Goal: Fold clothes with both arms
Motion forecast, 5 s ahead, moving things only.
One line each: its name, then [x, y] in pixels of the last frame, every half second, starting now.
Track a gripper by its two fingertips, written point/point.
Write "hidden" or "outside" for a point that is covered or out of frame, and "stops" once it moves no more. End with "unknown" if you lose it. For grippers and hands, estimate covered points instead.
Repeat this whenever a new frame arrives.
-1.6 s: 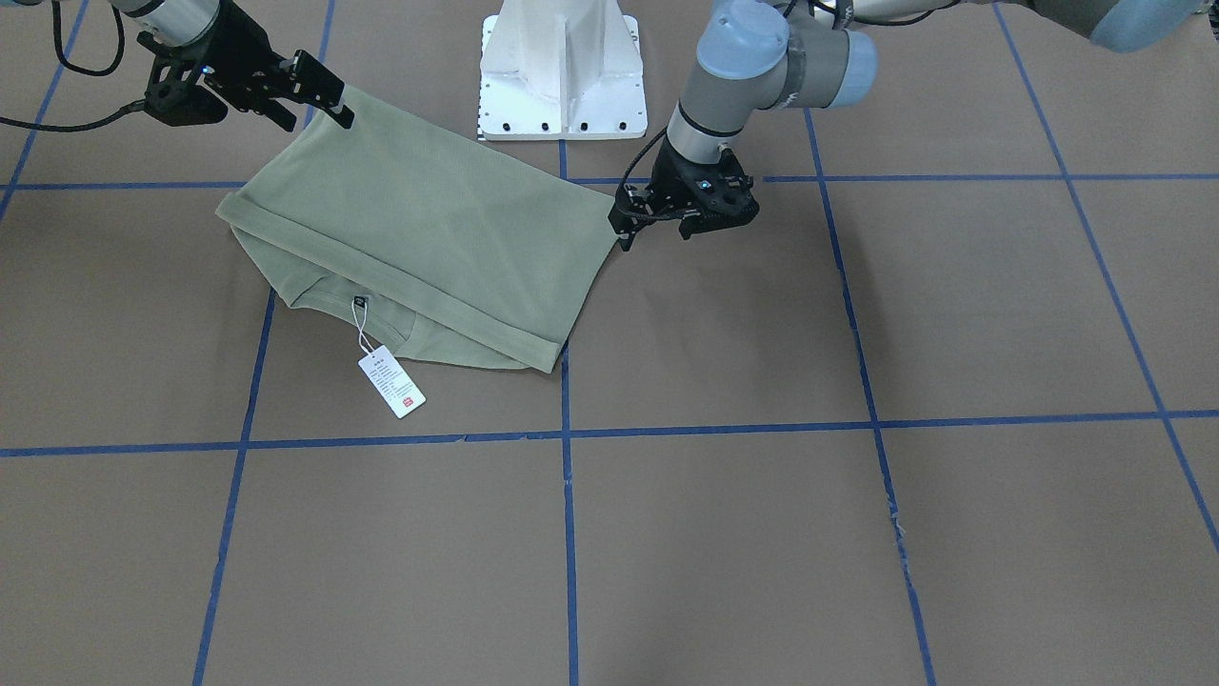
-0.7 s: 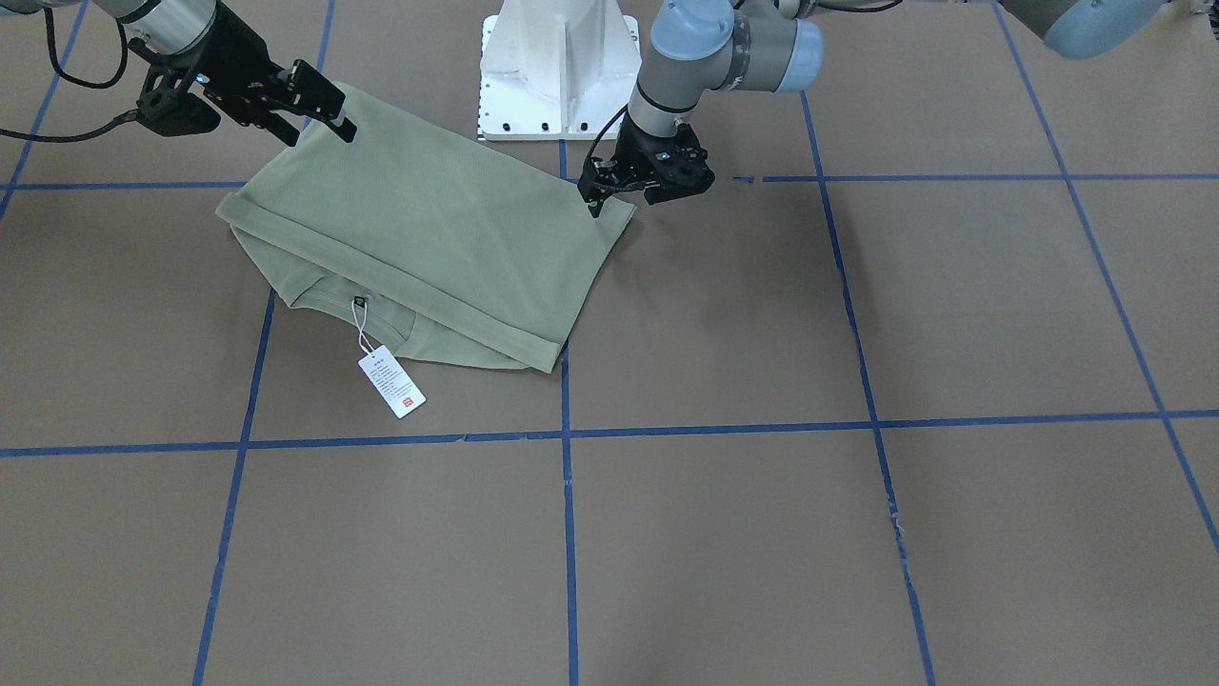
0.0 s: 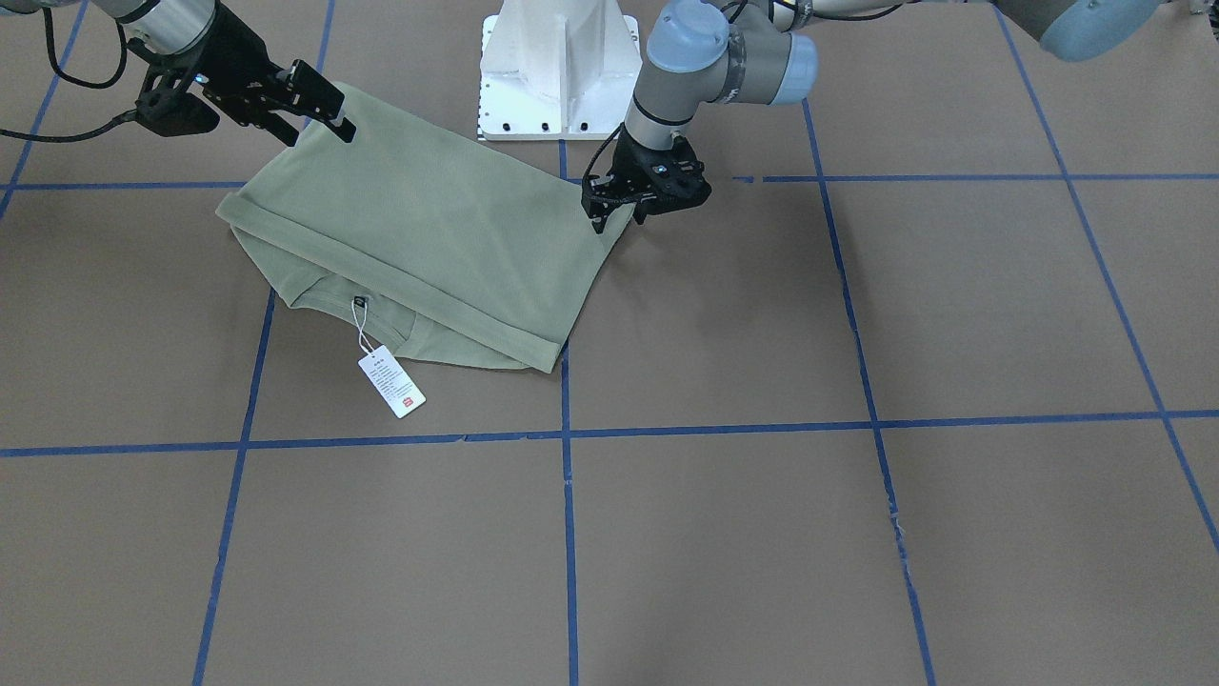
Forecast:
green tagged shirt: [419, 238] [419, 238] [419, 238] [419, 238] [419, 238] [435, 250] [457, 267] [486, 296] [524, 345] [549, 383] [556, 405]
robot's left gripper: [635, 222]/[597, 230] [645, 226]/[604, 235] [648, 221]/[603, 232] [642, 216]/[600, 226] [625, 217]/[611, 220] [617, 212]/[615, 213] [646, 268]/[645, 268] [692, 364]/[691, 365] [715, 462]/[713, 462] [684, 550]/[682, 551] [660, 589]/[656, 589]

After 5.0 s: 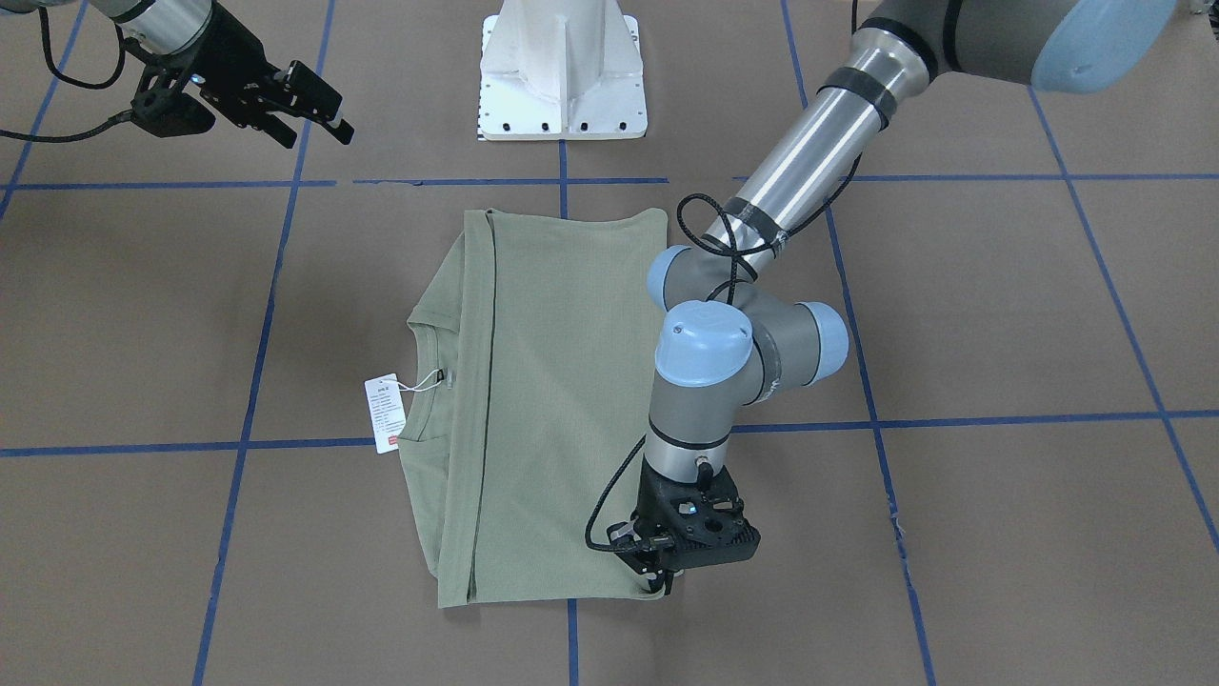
robot's left gripper: [661, 589]/[655, 589] [680, 582]/[622, 586] [715, 530]/[638, 528] [763, 441]/[686, 434] [794, 357]/[717, 347] [791, 349]/[715, 338] [783, 346]/[708, 335] stops
robot's right gripper: [350, 140]/[298, 145] [352, 147]/[299, 151] [368, 175]/[310, 184] [435, 199]/[369, 205] [508, 220]/[443, 231] [513, 229]/[452, 243] [510, 224]/[450, 238] [500, 230]/[441, 243] [484, 235]/[424, 247] [442, 238]/[381, 246] [434, 227]/[370, 238]

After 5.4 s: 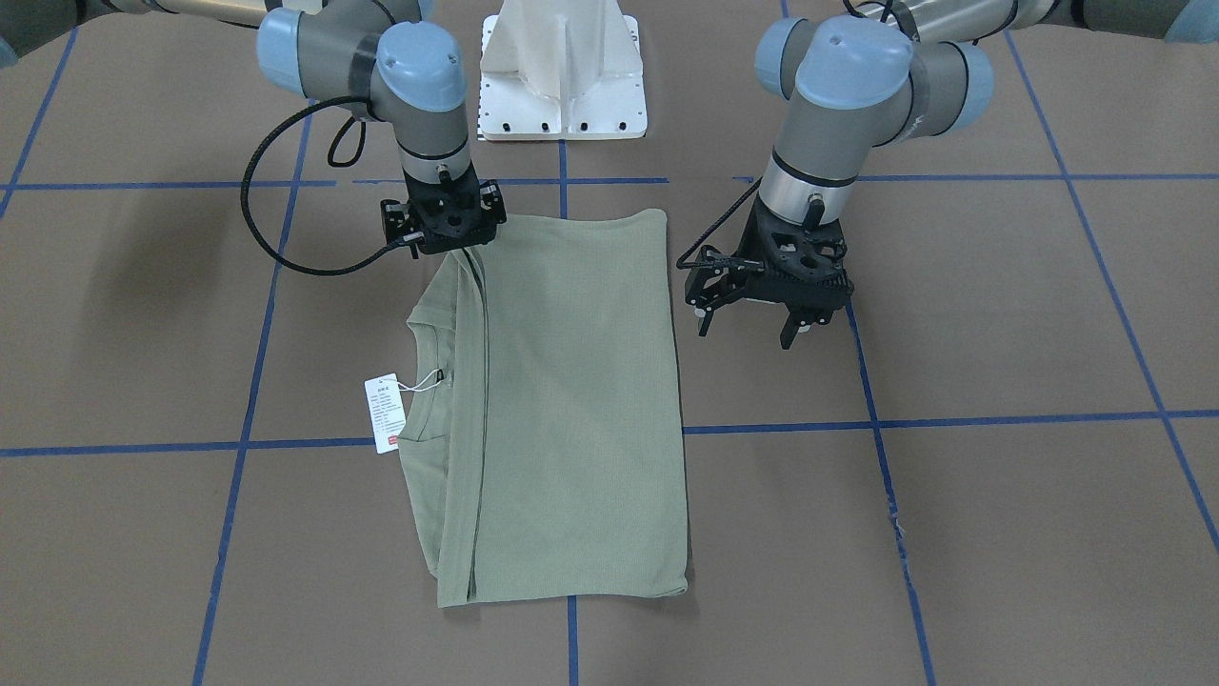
robot's right gripper: [479, 240]/[416, 254] [484, 258]/[422, 271] [477, 263]/[416, 275] [457, 272]/[394, 282] [442, 265]/[378, 275] [477, 276]/[414, 287] [479, 284]/[417, 295] [472, 285]/[409, 296] [462, 286]/[399, 296] [446, 287]/[382, 296] [422, 285]/[356, 294]

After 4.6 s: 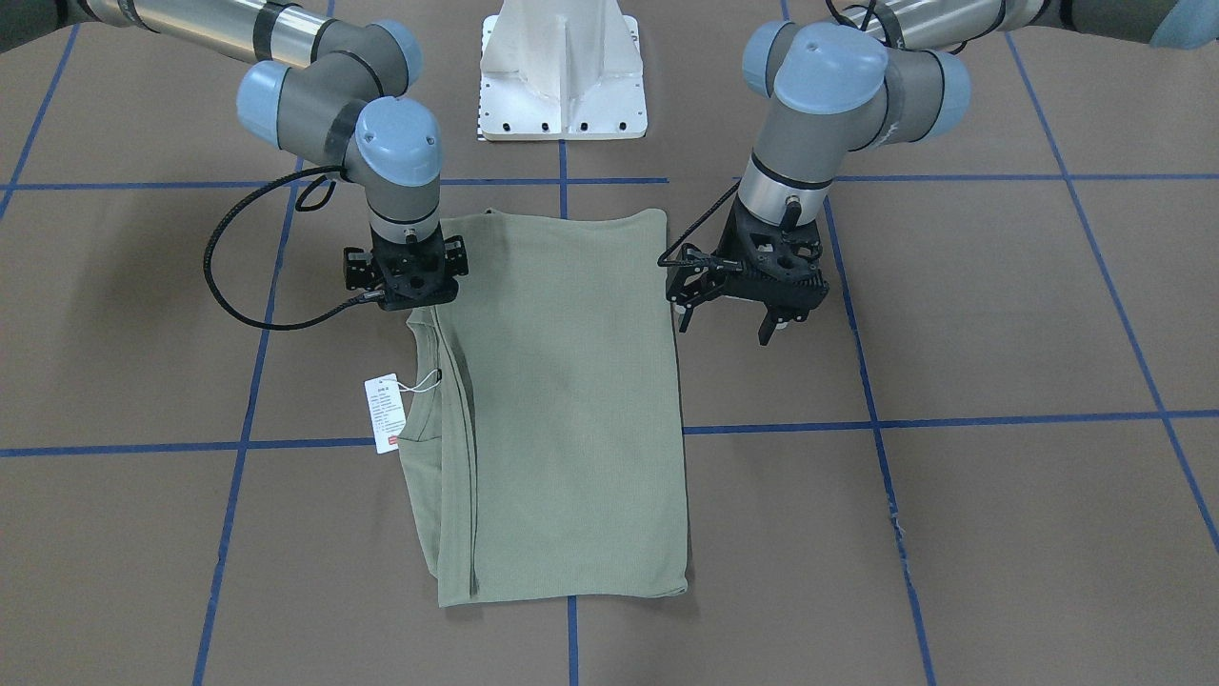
robot's right gripper: [441, 287]/[377, 296] [423, 284]/[357, 293] [452, 288]/[385, 300] [469, 317]/[400, 330] [473, 380]/[405, 394] [459, 406]/[390, 421] [416, 422]/[344, 438] [400, 429]/[325, 448] [455, 456]/[381, 477] [469, 491]/[396, 513] [461, 499]/[389, 521]

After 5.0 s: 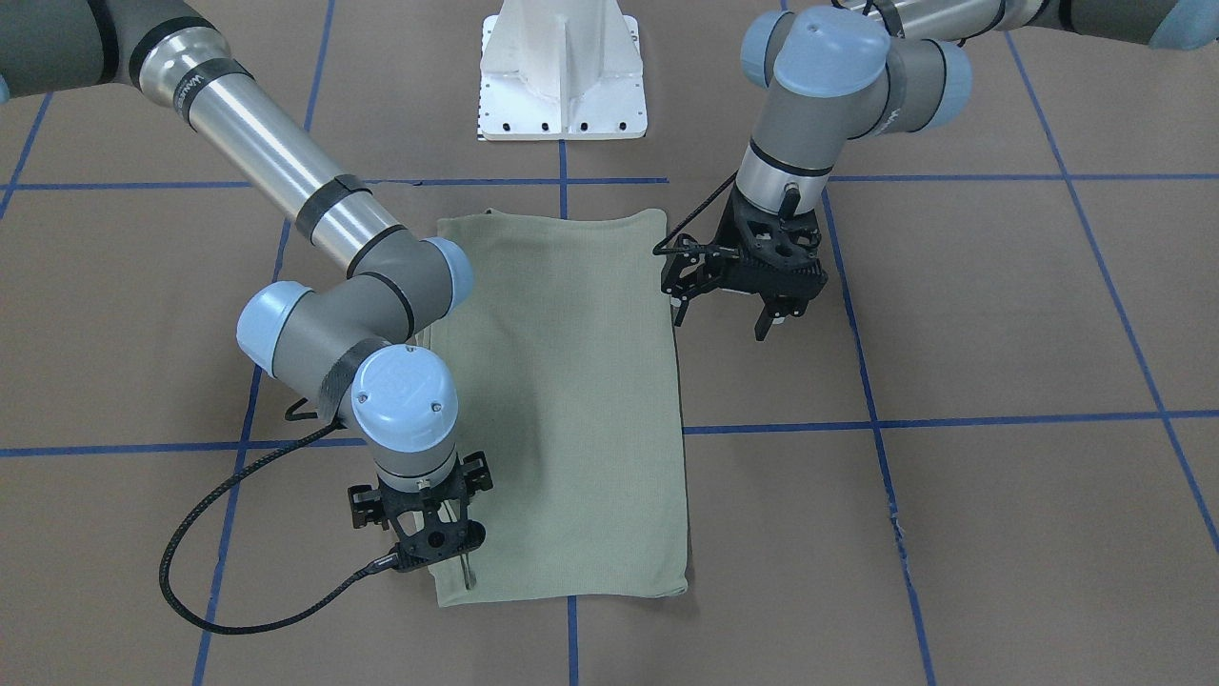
robot's left gripper: [754, 337]/[680, 323] [751, 337]/[676, 322] [748, 336]/[673, 321] [741, 293]/[673, 288] [683, 225]/[627, 230] [666, 214]/[616, 223] [672, 219]/[623, 229] [665, 223]/[630, 231] [661, 229]/[638, 234] [655, 230]/[641, 232] [646, 217]/[643, 217]
robot's right gripper: [461, 499]/[389, 521] [417, 518]/[342, 542] [407, 520]/[329, 547] [414, 419]/[335, 443] [420, 299]/[345, 311] [437, 258]/[364, 269] [439, 256]/[367, 266] [440, 256]/[368, 265] [440, 256]/[368, 265] [442, 255]/[370, 264] [463, 242]/[394, 247]

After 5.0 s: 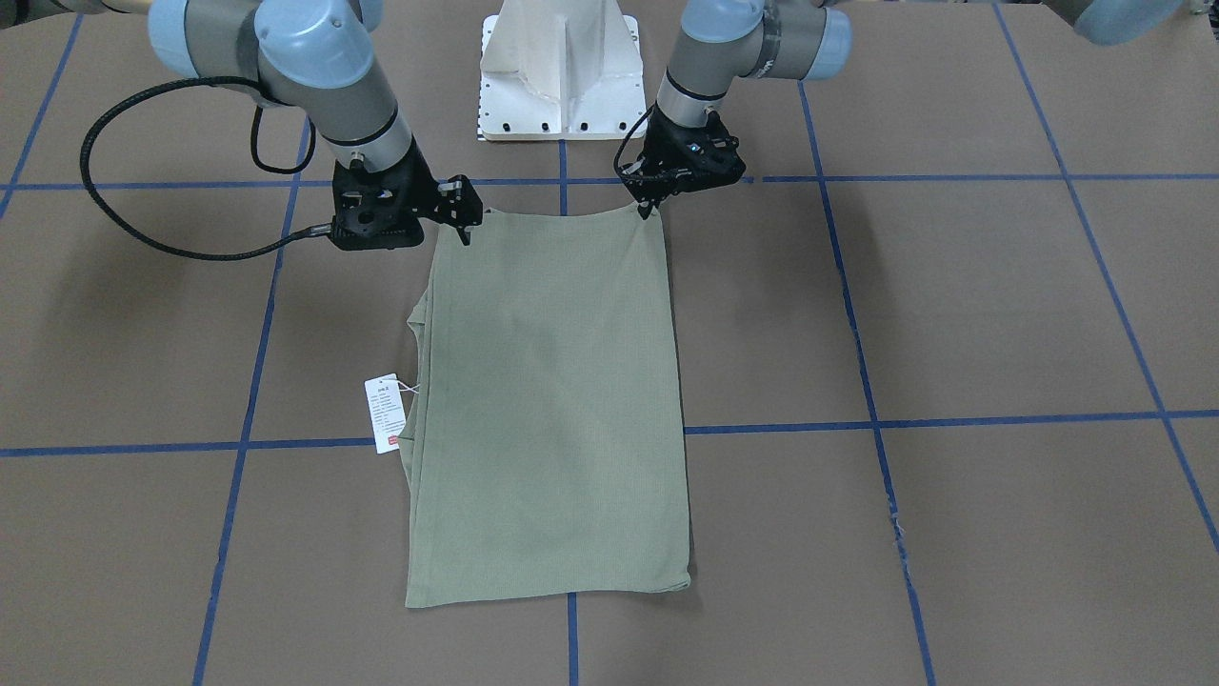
green tagged shirt: [547, 408] [547, 406] [548, 405] [549, 404] [549, 404] [549, 404] [550, 397] [555, 373] [560, 349] [563, 323] [567, 298]
robot's left gripper: [645, 216]/[643, 217] [643, 206]/[641, 206] [641, 205]/[639, 205] [639, 204]/[637, 204] [639, 204]/[637, 204] [638, 204]/[636, 204] [638, 204]/[635, 204] [636, 201]/[634, 202] [629, 149]/[627, 149] [636, 72]/[633, 72] [645, 101]/[643, 101]
robot's right gripper: [464, 241]/[395, 246] [502, 211]/[442, 208] [509, 206]/[453, 197] [502, 215]/[447, 204] [495, 218]/[441, 207] [488, 221]/[453, 214] [485, 223]/[469, 220] [480, 221]/[478, 220] [487, 170]/[485, 170] [468, 99]/[465, 99] [488, 139]/[486, 139]

